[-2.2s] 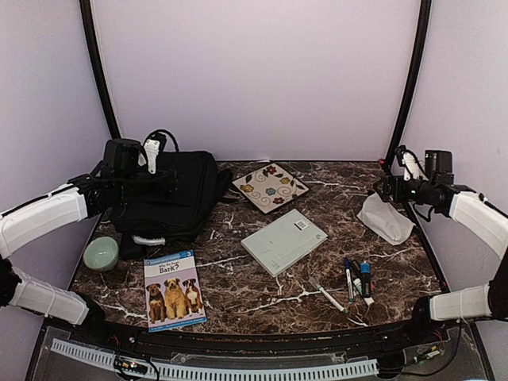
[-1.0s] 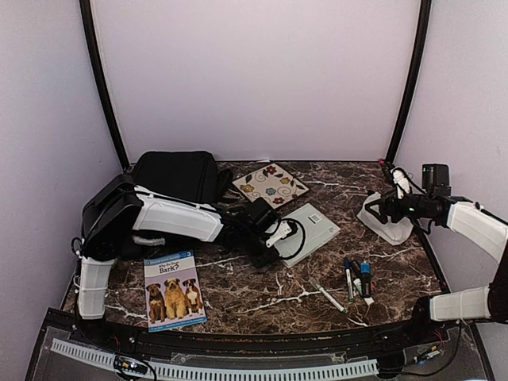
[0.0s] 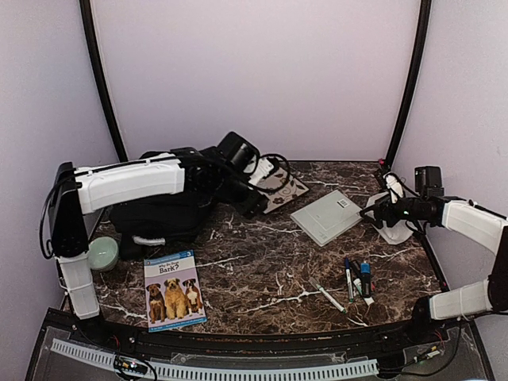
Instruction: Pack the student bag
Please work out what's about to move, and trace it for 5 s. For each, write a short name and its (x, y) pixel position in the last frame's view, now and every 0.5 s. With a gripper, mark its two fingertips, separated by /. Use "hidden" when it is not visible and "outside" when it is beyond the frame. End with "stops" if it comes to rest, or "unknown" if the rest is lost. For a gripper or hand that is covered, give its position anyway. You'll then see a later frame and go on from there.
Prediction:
black backpack: (167, 198) (167, 198) (170, 198) (176, 199) (185, 200) (191, 205) (196, 213) (197, 218) stops
book with dogs on the cover: (174, 291) (174, 291) (174, 291) (174, 291) (176, 291) (179, 291) (183, 291) stops
left gripper: (262, 214)/(265, 210) (149, 195)/(164, 186) (110, 198)/(126, 188) (125, 205)/(131, 199) (134, 206)/(139, 201) (139, 212)/(143, 208) (143, 223)/(147, 218) (147, 228)/(151, 223) (149, 228)/(153, 222) (168, 282)/(171, 277) (173, 297)/(177, 292)
right gripper: (360, 214)/(360, 211) (357, 217)/(358, 214) (356, 219)/(356, 216) (356, 220)/(356, 217) (355, 222)/(355, 219) (339, 220)/(341, 212) (315, 217)/(320, 201) (284, 232)/(288, 216) (261, 257)/(268, 239) (250, 273)/(257, 252) (253, 278)/(259, 258)

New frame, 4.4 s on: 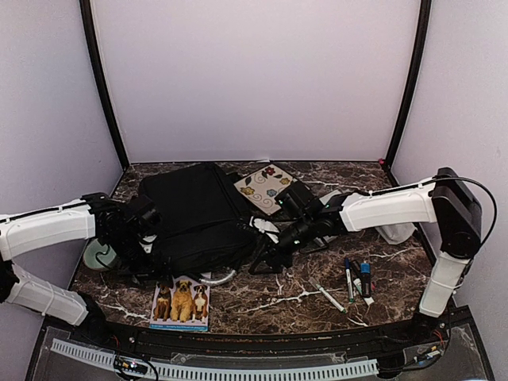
book with dogs on the cover: (183, 291) (183, 291) (202, 294) (214, 295) (216, 295) stops
left gripper: (167, 280)/(171, 275) (171, 296)/(175, 290) (191, 306)/(194, 302) (203, 313)/(207, 308) (203, 315)/(209, 306) (200, 310)/(210, 300) (197, 307)/(207, 297) (196, 309)/(204, 299) (195, 309)/(202, 300) (195, 309)/(204, 298) (197, 311)/(206, 299)
right gripper: (250, 272)/(257, 252) (252, 278)/(259, 256) (258, 284)/(262, 268) (258, 289)/(261, 277) (251, 293)/(251, 283) (247, 297)/(246, 287) (245, 295)/(244, 287) (241, 292)/(241, 286) (239, 290)/(240, 285) stops

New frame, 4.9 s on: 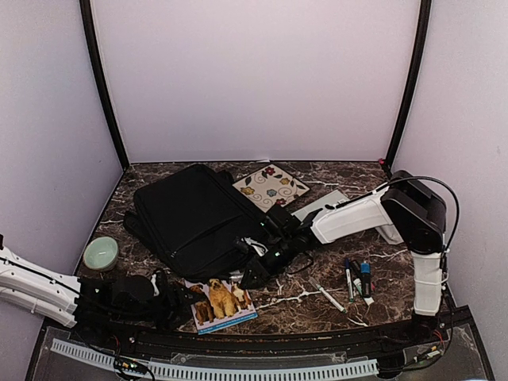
book with dogs on the cover: (217, 291) (217, 290) (220, 290) (224, 291) (227, 291) (229, 290) (232, 289) (247, 282) (262, 274) (274, 262) (275, 256)
left gripper: (196, 309)/(206, 298) (199, 318)/(208, 302) (196, 316)/(203, 301) (193, 315)/(197, 301) (192, 313)/(196, 301) (199, 313)/(203, 304) (206, 312)/(210, 306) (217, 299)/(221, 294) (229, 287)/(232, 283) (240, 273)/(243, 270) (257, 266)/(260, 262)
right gripper: (240, 287)/(242, 282) (239, 288)/(241, 283) (241, 289)/(244, 287) (244, 291)/(246, 290) (246, 291)/(249, 293) (249, 292)/(252, 293) (253, 290)/(256, 291) (271, 260)/(267, 257) (289, 231)/(278, 224) (291, 221)/(290, 209) (288, 228)/(290, 219)

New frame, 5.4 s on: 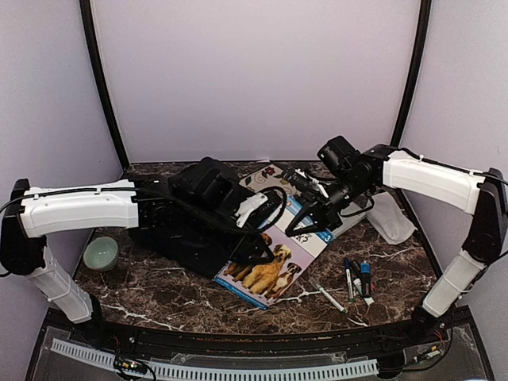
book with dogs on the cover: (275, 252) (269, 219) (264, 179) (261, 167) (255, 168) (268, 163) (298, 156) (325, 167) (336, 178) (334, 179) (325, 184)
left gripper: (271, 261)/(275, 257) (263, 224)/(265, 220) (257, 183)/(259, 180) (253, 169)/(255, 166) (246, 169)/(248, 166) (242, 175)/(243, 172) (248, 193)/(249, 188) (268, 231)/(273, 225) (266, 251)/(275, 245) (268, 251)/(274, 247) (265, 238)/(268, 236)
right gripper: (286, 234)/(288, 230) (293, 202)/(296, 202) (297, 172)/(300, 175) (291, 173)/(294, 175) (280, 189)/(283, 190) (286, 190)/(289, 191) (310, 180)/(313, 182) (338, 194)/(341, 196) (351, 205)/(353, 207) (350, 206)/(352, 208) (345, 210)/(347, 212)

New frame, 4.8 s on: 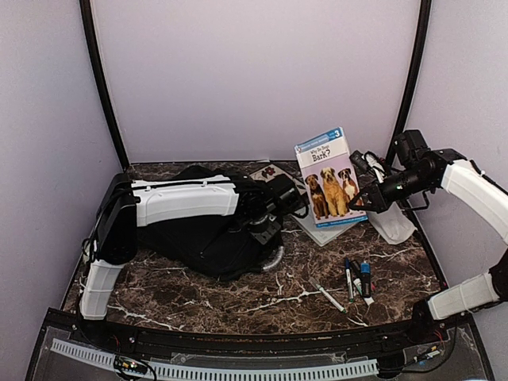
black backpack: (209, 223) (201, 218) (196, 214) (203, 212) (209, 213) (207, 222) (199, 231) (196, 236) stops
book with dogs on the cover: (331, 179) (312, 202) (291, 225) (270, 237) (250, 245) (238, 240) (226, 239) (221, 252) stops
left gripper: (272, 245)/(275, 243) (245, 222)/(248, 219) (223, 202)/(226, 199) (225, 193)/(227, 190) (227, 190)/(230, 187) (234, 207)/(237, 204) (235, 214)/(237, 211) (238, 223)/(240, 219) (235, 227)/(237, 224) (232, 231)/(233, 228) (223, 222)/(224, 219)
right gripper: (348, 206)/(350, 207) (338, 226)/(340, 228) (324, 245)/(327, 247) (300, 251)/(303, 252) (278, 253)/(281, 254) (265, 247)/(268, 248) (250, 243)/(253, 244) (250, 257)/(253, 259) (244, 257)/(247, 259) (237, 256)/(241, 259) (258, 244)/(260, 241)

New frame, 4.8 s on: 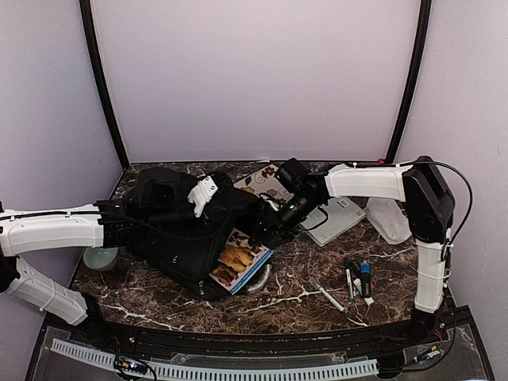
black backpack: (197, 234) (194, 238) (191, 238) (189, 240) (188, 240) stops
book with dogs on the cover: (222, 249) (219, 257) (213, 259) (206, 261) (199, 256) (194, 250) (192, 248) (189, 245) hidden (187, 233) (187, 235)
left gripper: (222, 221)/(224, 217) (222, 223)/(224, 220) (216, 219)/(218, 216) (211, 218)/(213, 215) (209, 218)/(211, 215) (209, 218)/(211, 215) (210, 219)/(212, 216) (212, 220)/(214, 217) (211, 219)/(214, 216) (206, 217)/(209, 213) (200, 219)/(202, 216)
right gripper: (249, 244)/(254, 246) (271, 249)/(269, 239) (270, 265)/(266, 255) (255, 282)/(251, 274) (236, 280)/(233, 273) (223, 270)/(221, 264) (219, 271)/(217, 266) (212, 274)/(209, 269) (209, 267)/(207, 261) (227, 270)/(224, 264) (272, 247)/(271, 240)

